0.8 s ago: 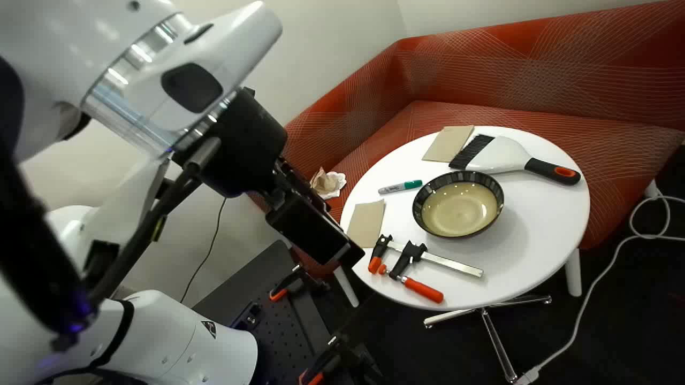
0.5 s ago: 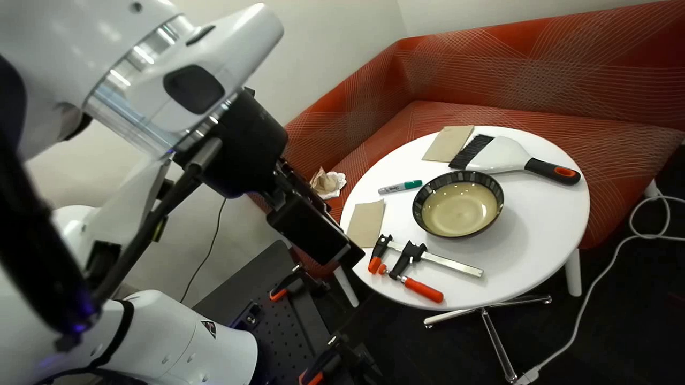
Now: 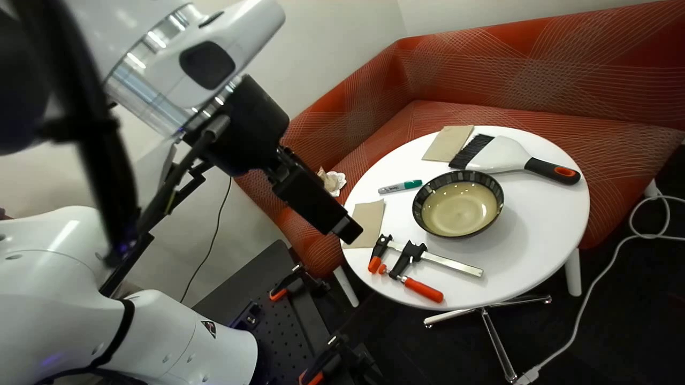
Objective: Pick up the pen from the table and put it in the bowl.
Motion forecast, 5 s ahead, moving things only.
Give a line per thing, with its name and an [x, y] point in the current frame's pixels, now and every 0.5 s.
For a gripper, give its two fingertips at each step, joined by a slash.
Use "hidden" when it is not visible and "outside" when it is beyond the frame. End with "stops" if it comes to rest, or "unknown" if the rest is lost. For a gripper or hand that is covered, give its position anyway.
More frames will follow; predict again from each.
gripper: [356, 235]/[326, 202] [335, 179]/[316, 162] [322, 168]/[310, 151] [328, 156]/[316, 140] [329, 156]/[318, 140] [331, 154]/[320, 137] [340, 153]/[335, 135] [361, 165]/[357, 146] [380, 176]/[376, 158] [387, 182]/[382, 164] [393, 187]/[390, 169]

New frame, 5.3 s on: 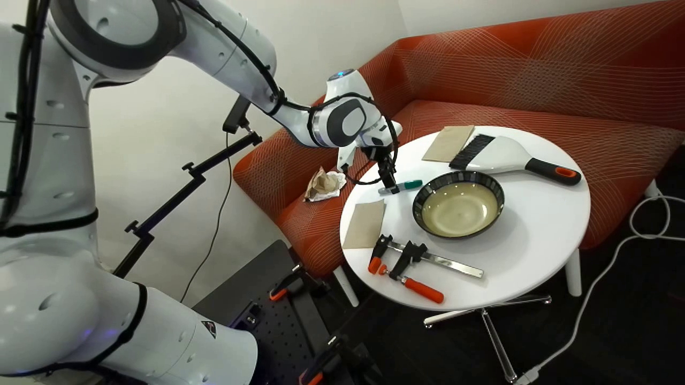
green-capped marker pen: [400, 187] [400, 188] [400, 189] [399, 181] [403, 162] [421, 163] [430, 166] [442, 167] [447, 180] [455, 196] [460, 207]
gripper: [397, 191]/[394, 173] [401, 195]/[399, 180] [403, 192]/[402, 187] [399, 185]/[398, 181] [405, 162]/[405, 158] [425, 165]/[426, 160] [430, 170]/[431, 165] [442, 170]/[444, 165] [447, 183]/[450, 177] [446, 189]/[454, 170] [443, 188]/[453, 164]

